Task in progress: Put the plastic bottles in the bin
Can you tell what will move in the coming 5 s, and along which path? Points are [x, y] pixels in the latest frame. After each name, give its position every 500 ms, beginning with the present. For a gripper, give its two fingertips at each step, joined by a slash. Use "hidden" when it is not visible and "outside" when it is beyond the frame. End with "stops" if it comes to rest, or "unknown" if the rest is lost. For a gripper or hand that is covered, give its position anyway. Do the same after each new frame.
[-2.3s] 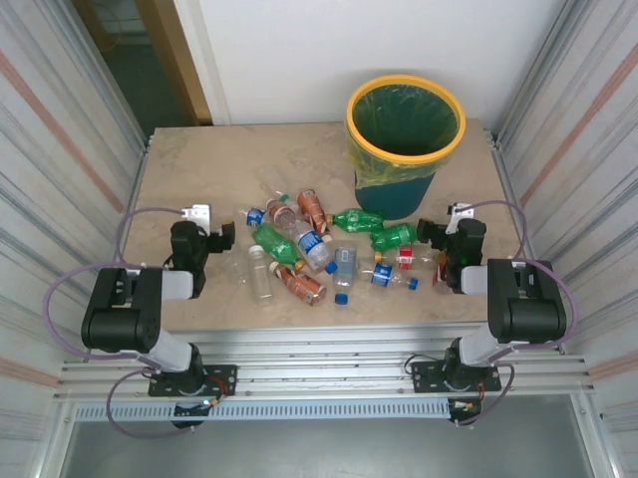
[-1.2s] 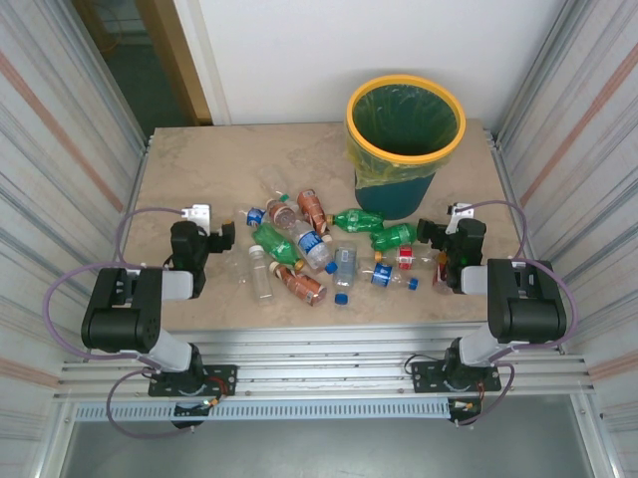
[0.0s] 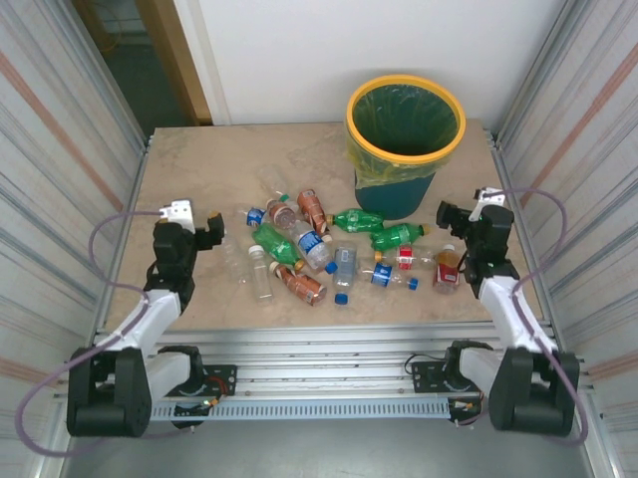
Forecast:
red-labeled bottle with white cap: [447, 270] [447, 270] [447, 270] [447, 270] [447, 270] [456, 241] [460, 208] [442, 161] [425, 113] [407, 99] [397, 117]
robot's left gripper: [176, 217]/[213, 214] [166, 228]/[201, 216] [168, 233]/[202, 220] [168, 234]/[202, 221] [167, 235]/[201, 221] [166, 236]/[200, 222] [162, 235]/[196, 220] [156, 228]/[189, 211] [153, 225]/[187, 207] [158, 222]/[191, 204] [173, 231]/[204, 213]
robot's right gripper: [449, 203]/[485, 211] [458, 240]/[490, 260] [432, 271]/[462, 288] [438, 272]/[464, 286] [435, 267]/[458, 280] [441, 264]/[459, 274] [462, 206]/[481, 216] [469, 135]/[489, 145] [423, 97]/[443, 103] [394, 100]/[412, 104] [394, 123]/[412, 124]

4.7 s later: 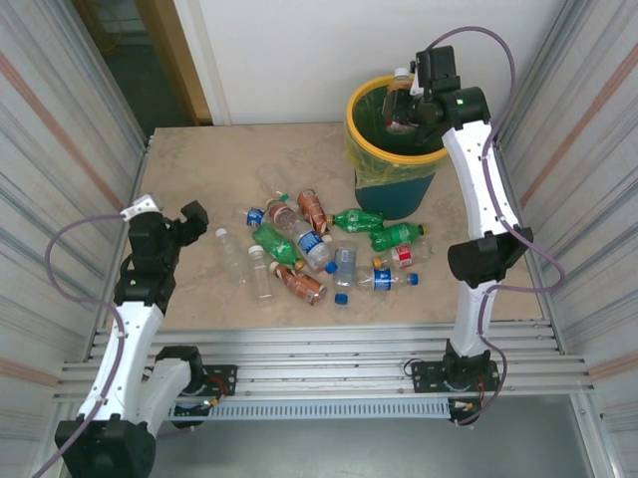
red-labeled bottle with white cap: [400, 102] [396, 126] [395, 132] hidden hidden hidden hidden hidden hidden hidden hidden
clear round bottle with white cap: [232, 256] [232, 256] [232, 256] [232, 256] [232, 256] [232, 256] [232, 256] [229, 257] [226, 257] [231, 243] [244, 209]
robot's left gripper: [162, 225]/[194, 207] [179, 235]/[209, 218] [179, 239]/[209, 220] [179, 239]/[209, 220] [186, 246]/[216, 228] [201, 255]/[231, 239] [209, 259]/[239, 245] [214, 263]/[240, 251] [219, 264]/[238, 256] [214, 248]/[232, 241] [242, 217]/[258, 220]
robot's right gripper: [393, 108]/[411, 111] [391, 135]/[409, 135] [384, 142]/[408, 141] [380, 140]/[413, 137] [381, 119]/[417, 118] [400, 99]/[442, 98] [409, 158]/[453, 156] [401, 184]/[442, 185] [389, 187]/[431, 188] [363, 192]/[403, 190] [313, 194]/[345, 187]

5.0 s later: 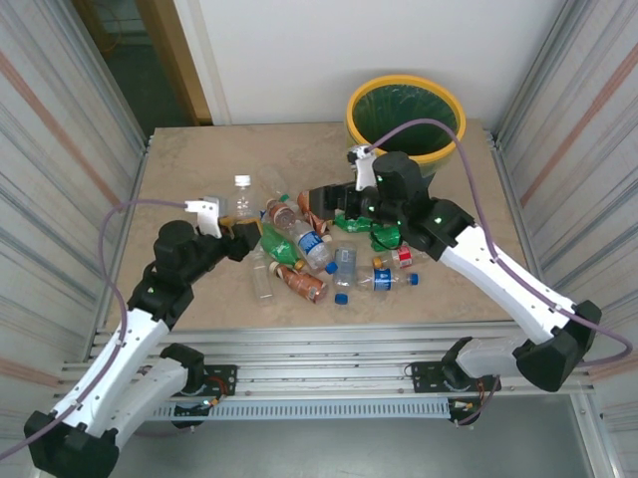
clear round bottle with white cap: [244, 209] [268, 210] [270, 210] [273, 209] [307, 186] [348, 157] [389, 127] [392, 134] [385, 149] hidden hidden
robot's left gripper: [242, 217]/[258, 220] [267, 217]/[281, 227] [269, 217]/[282, 227] [262, 212]/[288, 232] [249, 213]/[277, 235] [236, 213]/[268, 230] [226, 223]/[258, 234] [224, 232]/[256, 238] [222, 244]/[254, 246] [222, 255]/[256, 254] [233, 264]/[266, 262]
robot's right gripper: [311, 194]/[343, 187] [264, 202]/[285, 189] [264, 188]/[272, 185] [268, 189]/[275, 185] [316, 130]/[326, 127] [408, 72]/[419, 73] [410, 84]/[420, 86] [392, 106]/[401, 107] [382, 117]/[400, 119] [392, 102]/[425, 105] [419, 144]/[463, 148]

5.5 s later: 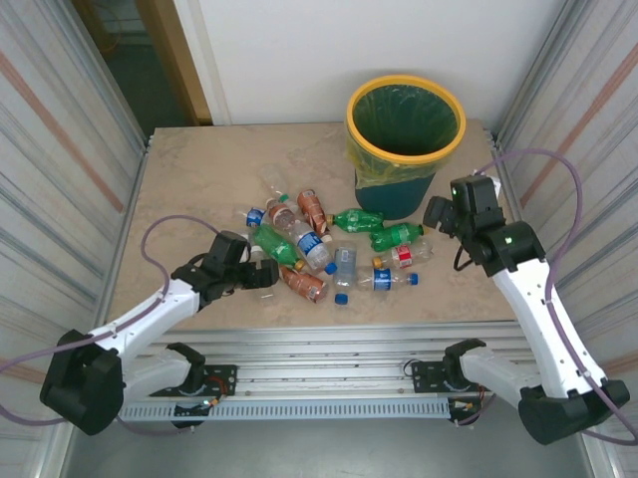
clear square bottle with white cap: [260, 274] [260, 274] [260, 274] [255, 276] [250, 268] [245, 250] [256, 233] [274, 218] [281, 213] stops
robot's left gripper: [242, 272]/[273, 270] [242, 273]/[273, 270] [246, 278]/[271, 274] [250, 284]/[264, 282] [246, 281]/[258, 279] [241, 261]/[253, 260] [255, 245]/[267, 247] [277, 227]/[286, 232] [284, 224]/[292, 230] [284, 223]/[292, 229] [280, 221]/[296, 233]
robot's right gripper: [439, 209]/[480, 221] [435, 249]/[473, 264] [419, 259]/[458, 272] [401, 256]/[439, 267] [383, 251]/[420, 260] [372, 246]/[409, 255] [350, 237]/[387, 244] [307, 219]/[338, 217] [272, 210]/[301, 206] [260, 211]/[285, 209] [264, 212]/[286, 211]

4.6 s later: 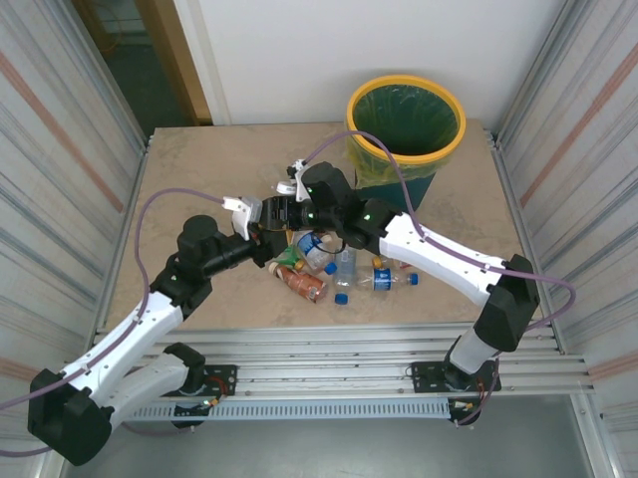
clear square bottle with white cap: [281, 212] [285, 212] [308, 199] [359, 135] [393, 105] [401, 104] [389, 126] [381, 152] [388, 155] stops
robot's left gripper: [284, 224]/[292, 230] [277, 219]/[299, 236] [266, 219]/[289, 240] [253, 220]/[277, 244] [243, 219]/[272, 237] [233, 223]/[265, 234] [230, 229]/[263, 236] [231, 234]/[264, 238] [224, 237]/[259, 236] [213, 239]/[245, 231] [216, 237]/[247, 226]
robot's right gripper: [260, 211]/[282, 210] [267, 210]/[289, 210] [286, 197]/[310, 195] [330, 124]/[358, 119] [404, 65]/[433, 69] [387, 89]/[411, 94] [375, 113]/[396, 117] [373, 107]/[400, 112] [386, 101]/[419, 107] [400, 110]/[442, 114] [420, 161]/[463, 165]

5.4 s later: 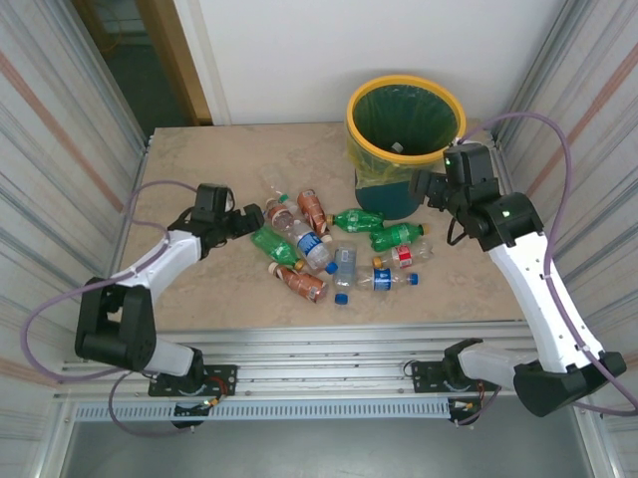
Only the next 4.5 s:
blue-labeled bottle with blue cap: [259, 218] [259, 218] [258, 217] [257, 216] [256, 212] [254, 206] [252, 199] [253, 194] [259, 191] [264, 189]
robot's left gripper: [228, 228]/[257, 217] [229, 224]/[253, 208] [234, 233]/[253, 214] [241, 226]/[257, 209] [243, 221]/[256, 208] [232, 213]/[241, 203] [233, 191]/[242, 182] [244, 192]/[253, 184] [253, 189]/[261, 183] [257, 189]/[265, 183]
robot's right gripper: [422, 182]/[465, 188] [413, 188]/[455, 193] [408, 187]/[449, 192] [408, 186]/[449, 192] [408, 185]/[448, 191] [406, 182]/[445, 188] [385, 182]/[424, 184] [331, 195]/[367, 188] [281, 218]/[312, 207] [269, 227]/[290, 219]

